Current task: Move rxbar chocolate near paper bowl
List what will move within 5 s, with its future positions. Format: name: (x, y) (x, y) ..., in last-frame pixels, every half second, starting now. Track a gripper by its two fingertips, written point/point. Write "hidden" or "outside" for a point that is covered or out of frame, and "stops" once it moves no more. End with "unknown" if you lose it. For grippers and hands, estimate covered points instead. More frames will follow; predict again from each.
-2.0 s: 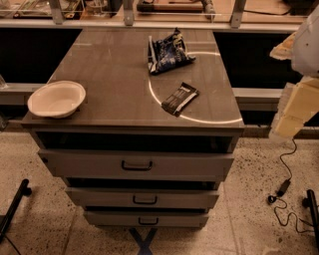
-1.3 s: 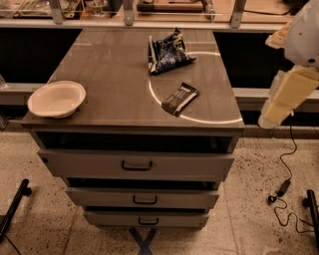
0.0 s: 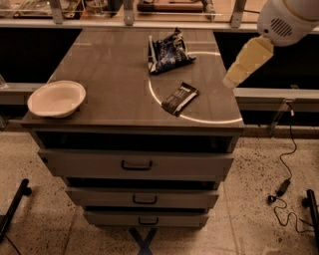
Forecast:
robot gripper: (227, 85)/(263, 35) (214, 82)/(260, 44) (199, 82)/(262, 66) (192, 78)/(256, 64) (171, 68)/(239, 62) (155, 73)/(228, 69) (148, 95)/(220, 87) (147, 101)/(217, 93) (146, 95)/(215, 91) (146, 91)/(211, 91) (152, 94)/(206, 98)

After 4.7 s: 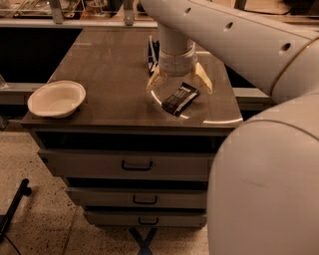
dark rxbar chocolate bar: (180, 99) (179, 99) (179, 99) (180, 100) (176, 93) (168, 80) (163, 73) (156, 66) (142, 57) (117, 54) (94, 59)
robot gripper: (148, 91)/(211, 93) (154, 95)/(204, 100) (162, 96)/(202, 102) (169, 95)/(196, 100) (167, 87)/(189, 93) (157, 74)/(181, 78) (152, 65)/(175, 69) (146, 58)/(167, 63) (134, 50)/(154, 54) (107, 50)/(128, 50) (82, 55)/(102, 52)

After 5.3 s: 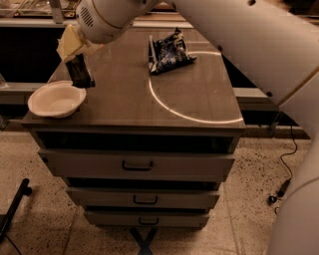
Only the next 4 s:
dark rxbar chocolate bar: (77, 64) (70, 72) (64, 79) (62, 85) (69, 90) (70, 90) (63, 92) stops
white paper bowl: (57, 99) (57, 99) (57, 99) (59, 98) (65, 94) (66, 94) (65, 97) stops
robot gripper: (63, 60)/(83, 55) (56, 69)/(74, 62) (48, 78)/(66, 68) (46, 86)/(62, 74) (54, 92)/(69, 79) (54, 92)/(69, 79) (43, 99)/(79, 73) (36, 101)/(90, 62) (49, 96)/(102, 61)

